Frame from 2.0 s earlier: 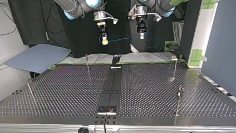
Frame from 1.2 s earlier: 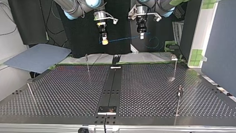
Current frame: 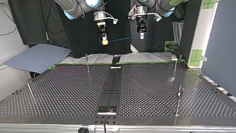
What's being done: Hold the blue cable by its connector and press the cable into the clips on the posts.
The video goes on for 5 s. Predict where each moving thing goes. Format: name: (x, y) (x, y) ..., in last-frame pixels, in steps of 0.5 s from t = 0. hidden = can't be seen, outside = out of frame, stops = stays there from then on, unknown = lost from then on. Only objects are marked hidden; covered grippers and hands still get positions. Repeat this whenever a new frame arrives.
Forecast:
blue cable: (136, 37) (136, 36) (136, 35) (135, 34) (134, 34) (134, 36) (137, 42) (140, 49) (143, 55) (149, 58) (156, 64)
robot's left gripper: (142, 38) (142, 38) (141, 37) (141, 37) (141, 37) (138, 40) (142, 45) (145, 55) (156, 60) (169, 61) (179, 69)
robot's right gripper: (105, 42) (106, 42) (108, 37) (106, 36) (105, 36) (106, 37) (108, 45) (110, 53) (110, 57) (114, 60) (123, 65)

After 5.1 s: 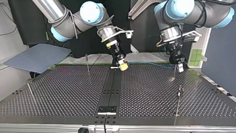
blue cable: (158, 65) (165, 73) (168, 80) (168, 81) (168, 83) (167, 91) (166, 92) stops
robot's left gripper: (181, 71) (193, 80) (198, 91) (199, 95) (198, 103) (200, 104) (198, 108) (200, 109) (198, 110) (197, 107) (191, 104)
robot's right gripper: (124, 66) (128, 72) (131, 76) (130, 78) (130, 80) (124, 87) (124, 90) (123, 96) (120, 100) (122, 98) (122, 98)

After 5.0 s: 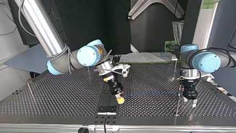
blue cable: (164, 92) (164, 95) (164, 97) stops
robot's left gripper: (191, 104) (191, 97) (191, 89) (193, 88) (191, 83) (187, 85) (186, 84) (186, 84) (178, 82) (178, 87) (169, 86)

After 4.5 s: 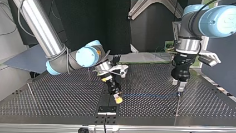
blue cable: (164, 97) (164, 97) (164, 97) (164, 97) (164, 97) (164, 97) (164, 97) (164, 97) (164, 96) (163, 93) (161, 86)
robot's left gripper: (178, 87) (169, 86) (165, 89) (166, 95) (166, 99) (162, 101) (164, 101) (166, 102) (166, 102) (164, 100) (148, 86)
robot's right gripper: (120, 98) (120, 98) (120, 98) (120, 98) (120, 98) (120, 98) (120, 98) (120, 98) (120, 98) (119, 94) (116, 84)

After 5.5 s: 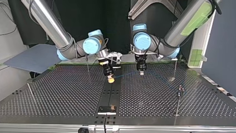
blue cable: (159, 79) (157, 76) (155, 75) (153, 73) (150, 71) (147, 71) (144, 71) (143, 71) (143, 71) (142, 71) (140, 73)
robot's left gripper: (142, 74) (137, 67) (135, 63) (131, 59) (127, 57) (119, 52) (112, 49) (108, 49) (107, 50) (104, 52) (102, 53)
robot's right gripper: (112, 78) (108, 73) (102, 66) (99, 53) (93, 42) (87, 33) (82, 34) (74, 40) (78, 46) (76, 44) (63, 47)

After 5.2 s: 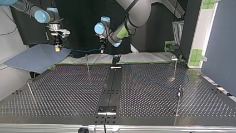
blue cable: (139, 74) (139, 75) (139, 76) (139, 78) (139, 80) (139, 80) (139, 80) (139, 80) (138, 80) (137, 81) (137, 82)
robot's left gripper: (102, 52) (100, 54) (99, 55) (98, 58) (99, 63) (101, 66) (99, 66) (102, 64) (102, 66) (101, 68) (102, 66)
robot's right gripper: (59, 49) (61, 48) (60, 50) (60, 50) (59, 53) (63, 55) (63, 58) (65, 59) (63, 64) (62, 66) (62, 66)

